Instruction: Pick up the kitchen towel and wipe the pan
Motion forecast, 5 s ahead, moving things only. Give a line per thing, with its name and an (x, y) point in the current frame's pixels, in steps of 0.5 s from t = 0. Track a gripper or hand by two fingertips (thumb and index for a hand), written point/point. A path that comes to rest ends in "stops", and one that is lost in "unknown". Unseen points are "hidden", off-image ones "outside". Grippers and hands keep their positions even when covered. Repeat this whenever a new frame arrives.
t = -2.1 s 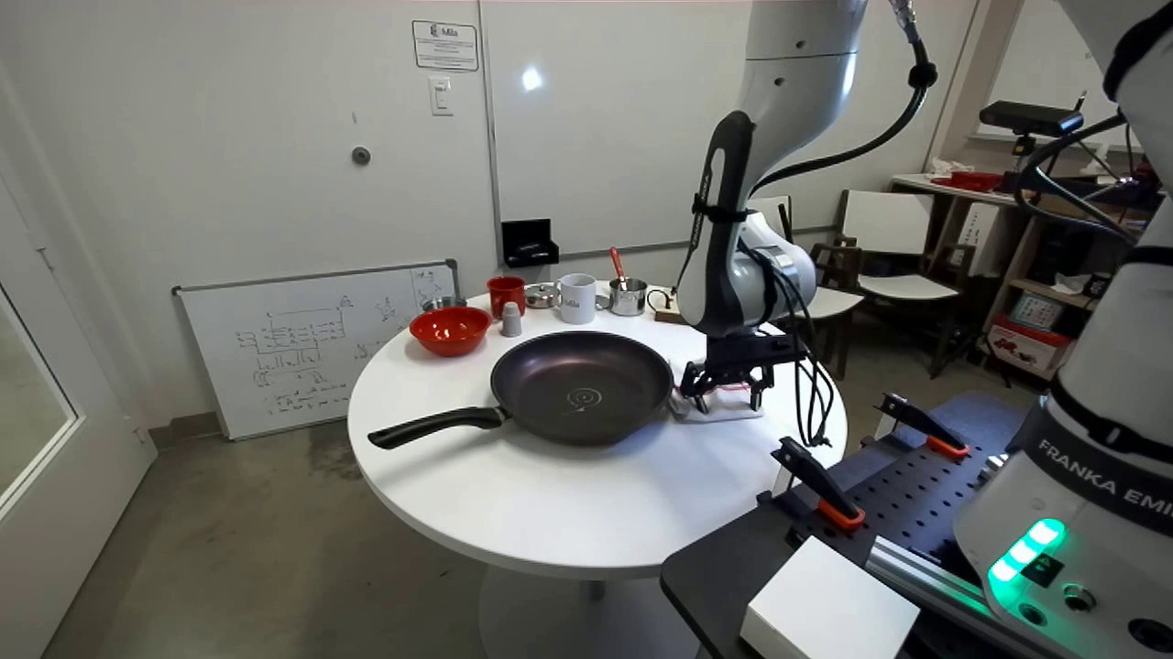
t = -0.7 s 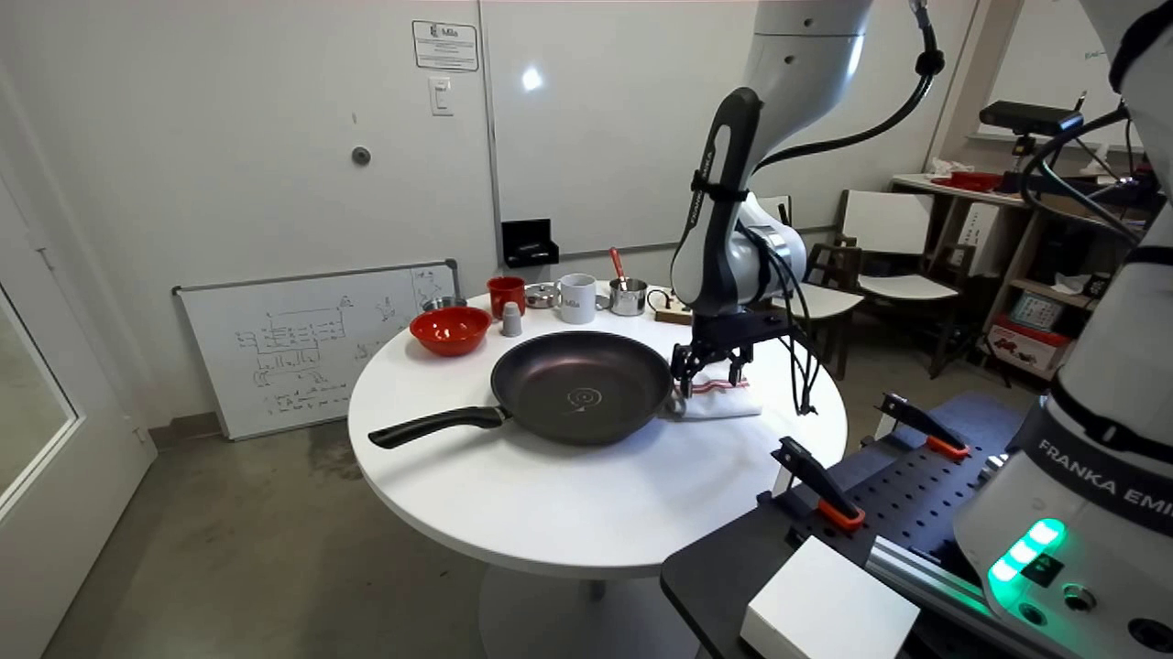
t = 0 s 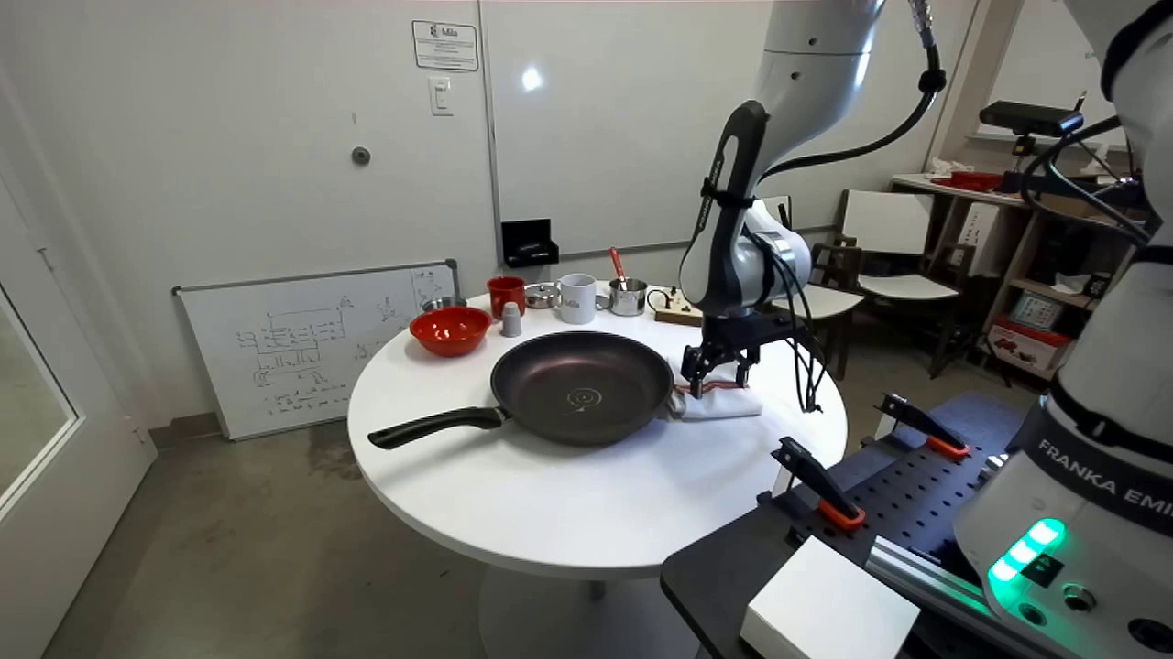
white towel with red stripes: (717, 401) (717, 401) (715, 398) (711, 391) (706, 382) (703, 370) (701, 356) (699, 342) (696, 327) (693, 312) (682, 303)
gripper: (737, 384)/(697, 396) (736, 387)/(697, 397) (731, 393)/(706, 399) (722, 401)/(718, 402) (719, 395)/(718, 395) (705, 364)/(704, 364) (704, 350)/(702, 350) (714, 321)/(713, 322) (704, 305)/(703, 306) (699, 280)/(698, 281) (686, 249)/(685, 250)

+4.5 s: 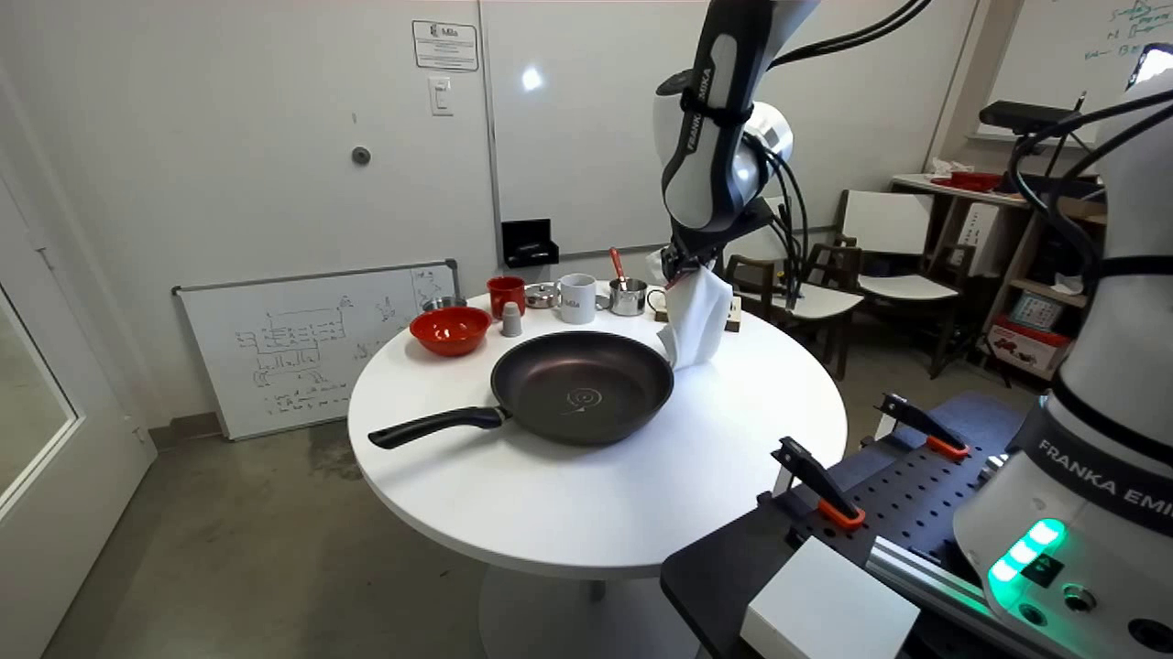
white towel with red stripes: (693, 311) (681, 303) (670, 294) (648, 284) (614, 276) (603, 291) (617, 319) (619, 343) (618, 346) (623, 365) (619, 406)
gripper: (698, 278)/(698, 278) (685, 248)/(684, 248) (665, 237)/(665, 237) (629, 231)/(628, 231) (584, 221)/(584, 221) (565, 230)/(565, 230) (622, 296)/(622, 296) (606, 326)/(605, 326) (604, 323)/(604, 323) (615, 321)/(611, 323) (590, 300)/(555, 310)

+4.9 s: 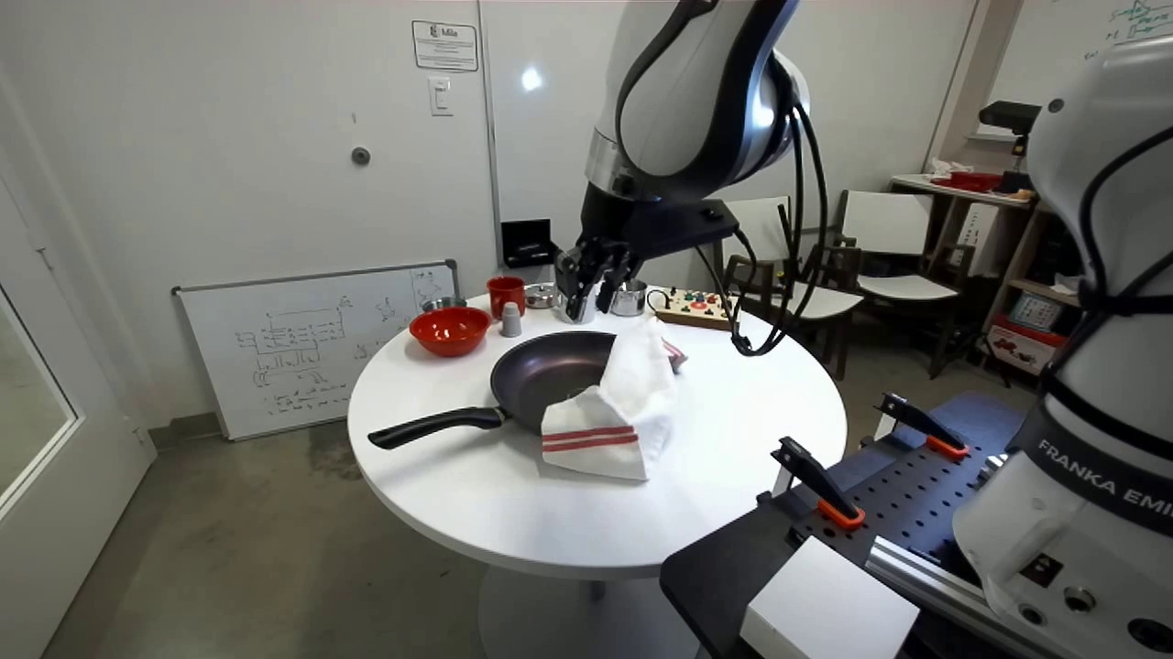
gripper: (598, 309)/(572, 317) (599, 281)/(546, 297) (602, 282)/(548, 298) (620, 282)/(571, 299) (611, 302)/(567, 323) (609, 332)/(566, 355) (622, 348)/(582, 372) (634, 363)/(603, 391) (635, 363)/(607, 393) (632, 374)/(614, 392) (623, 390)/(621, 391)

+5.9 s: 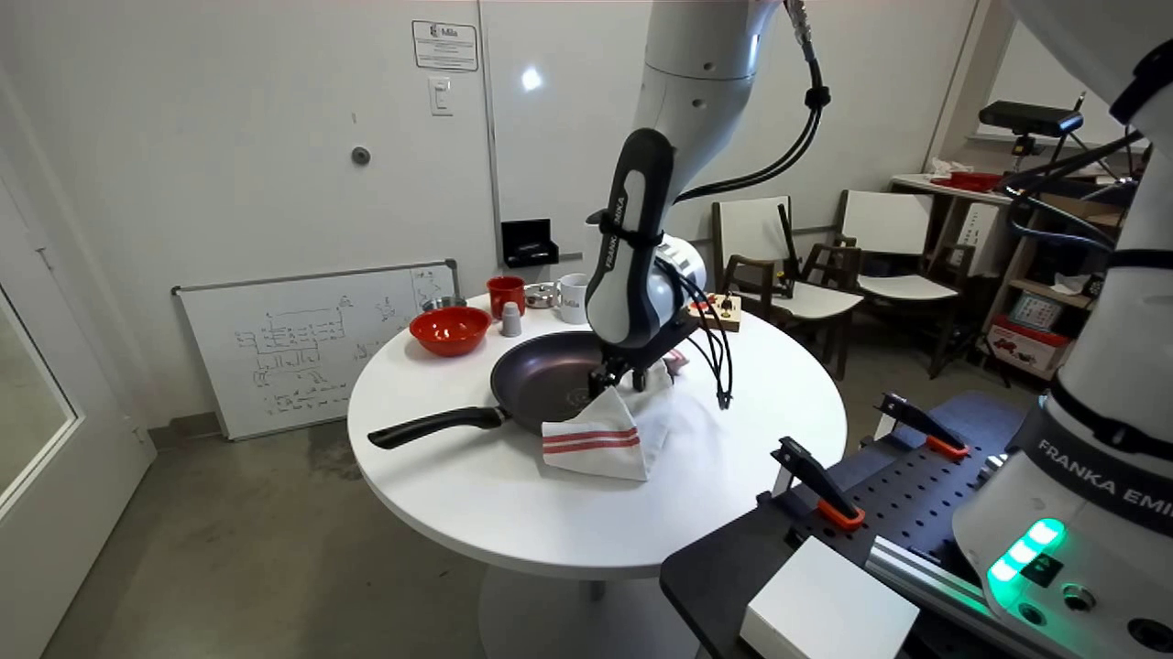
gripper: (636, 389)/(614, 407) (639, 398)/(613, 424) (627, 420)/(617, 429) (616, 422)/(616, 422) (607, 402)/(607, 402) (596, 377)/(595, 377) (575, 364)/(561, 372) (583, 343)/(547, 365) (599, 347)/(560, 367) (599, 347)/(562, 357) (607, 348)/(570, 353)

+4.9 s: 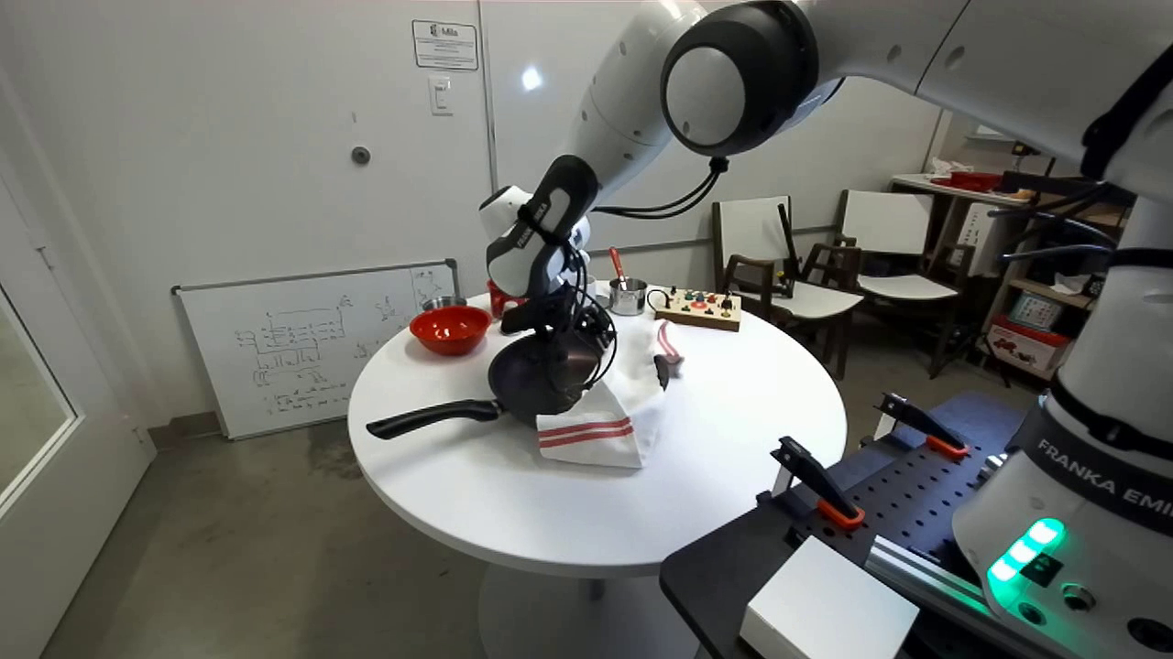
white towel with red stripes: (612, 397) (611, 396) (609, 394) (609, 394) (609, 394) (609, 394) (608, 394) (599, 393) (581, 388) (570, 386) (566, 386)
human hand: outside outside outside outside outside outside outside (1041, 307)/(1030, 312) outside (922, 260)/(913, 264) (928, 257)/(918, 261)
gripper: (606, 347)/(569, 354) (609, 347)/(571, 350) (595, 334)/(558, 337) (607, 334)/(571, 336) (621, 351)/(584, 353) (626, 352)/(597, 353) (617, 351)/(610, 351) (593, 350)/(591, 350) (551, 342)/(549, 342) (515, 353)/(513, 353) (521, 374)/(519, 374)

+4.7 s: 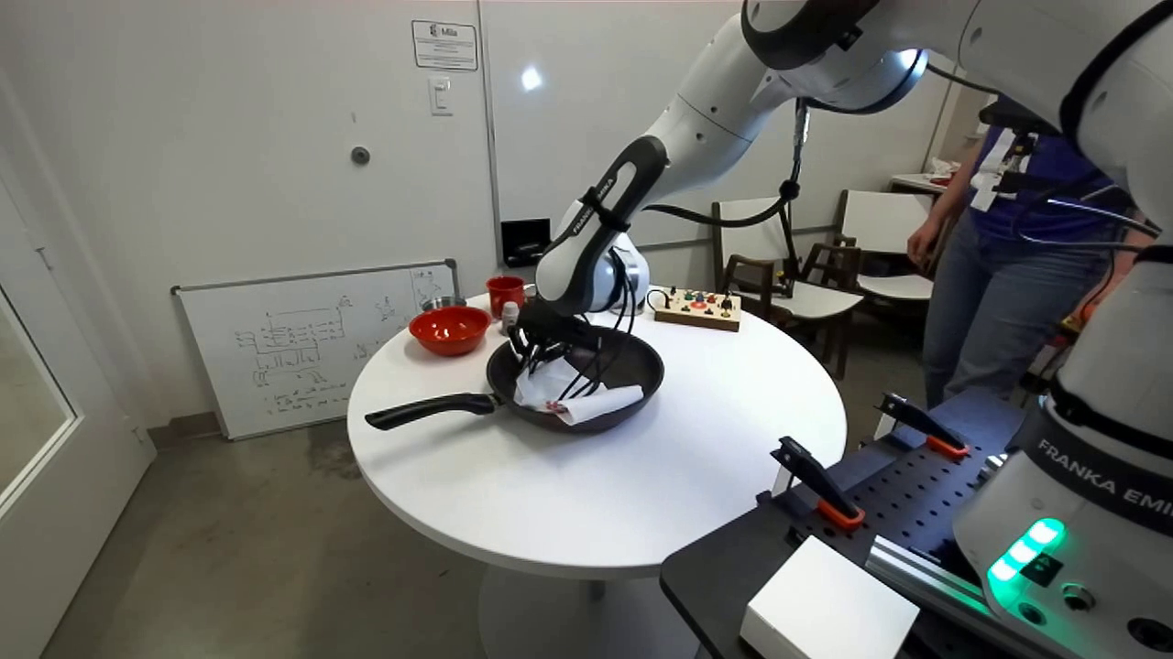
white towel with red stripes: (570, 388) (562, 384) (559, 379) (572, 380) (577, 383) (581, 381) (585, 381) (593, 381) (601, 382) (613, 385) (630, 392)
human hand: (922, 260)/(913, 264) (933, 255)/(922, 259) (971, 261)/(960, 266) (989, 257)/(978, 263) (977, 249)/(964, 254) (959, 249)/(948, 255) (962, 253)/(951, 258) (969, 254)/(958, 259) stops
gripper: (526, 372)/(523, 371) (507, 378)/(504, 378) (508, 392)/(506, 392) (530, 387)/(528, 387) (543, 383)/(541, 383) (557, 373)/(555, 374) (563, 364)/(561, 365) (577, 360)/(575, 360) (590, 361)/(588, 361) (620, 369)/(618, 370) (633, 381)/(631, 381)

